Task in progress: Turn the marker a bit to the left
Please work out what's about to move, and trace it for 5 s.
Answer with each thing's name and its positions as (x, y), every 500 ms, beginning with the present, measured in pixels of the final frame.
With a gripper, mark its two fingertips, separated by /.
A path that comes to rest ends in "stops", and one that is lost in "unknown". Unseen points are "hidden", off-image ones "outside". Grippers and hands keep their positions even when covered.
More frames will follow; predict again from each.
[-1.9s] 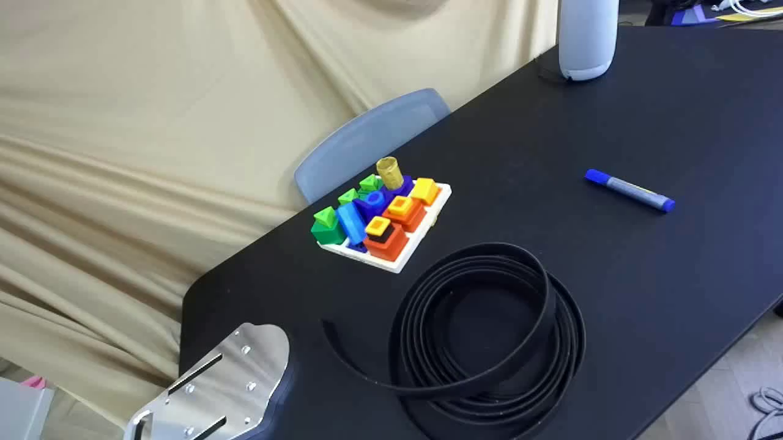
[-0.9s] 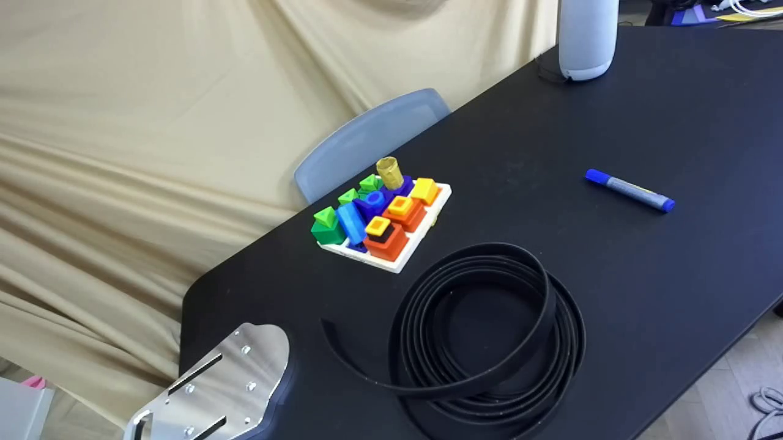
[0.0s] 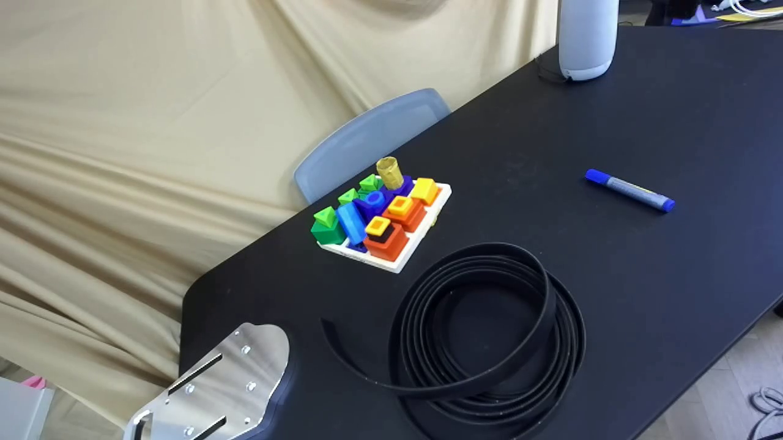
gripper: outside/(685, 5) outside/(656, 41) (694, 39)/(637, 83) (678, 101)/(628, 135) (654, 132)/(616, 163) (672, 147)/(640, 180) (671, 155)/(651, 180) (636, 160)/(630, 167) (630, 141)/(609, 166) (635, 143)/(601, 180) (646, 157)/(610, 194)

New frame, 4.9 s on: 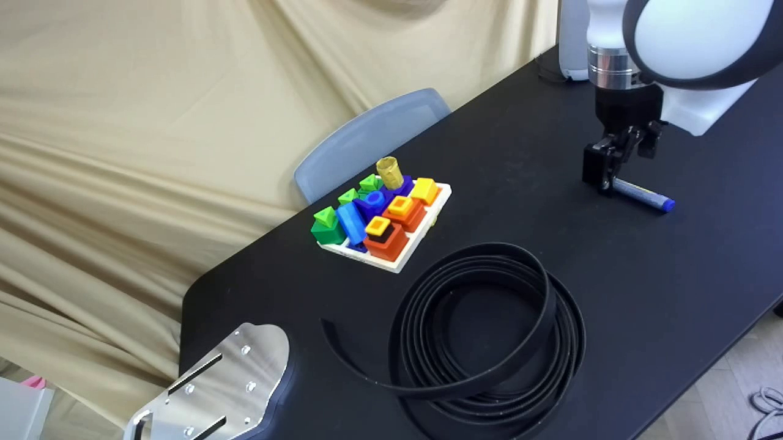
blue and grey marker: (630, 191) (630, 191) (631, 189) (632, 188) (630, 189) (629, 190) (631, 189) (623, 182) (609, 172) (574, 167) (570, 177)
gripper: (645, 156)/(609, 192) (647, 173)/(622, 195) (640, 180)/(635, 185) (643, 177)/(641, 179) (655, 168)/(631, 187) (663, 160)/(621, 194) (658, 173)/(628, 197) (648, 184)/(638, 192) (630, 174)/(621, 182) (583, 166)/(575, 173) (571, 178)/(564, 186)

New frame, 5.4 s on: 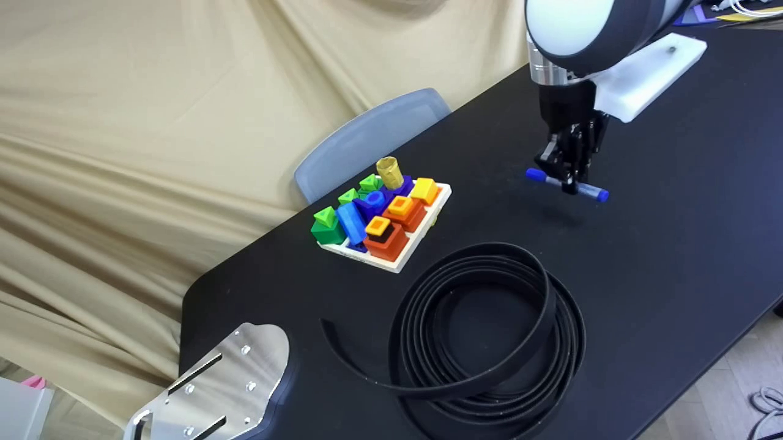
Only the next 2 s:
blue and grey marker: (568, 185) (579, 187) (582, 174) stops
gripper: (579, 183)/(572, 190) (593, 185)/(587, 193) (598, 167)/(598, 176) (591, 168)/(591, 177) (596, 159)/(592, 187)

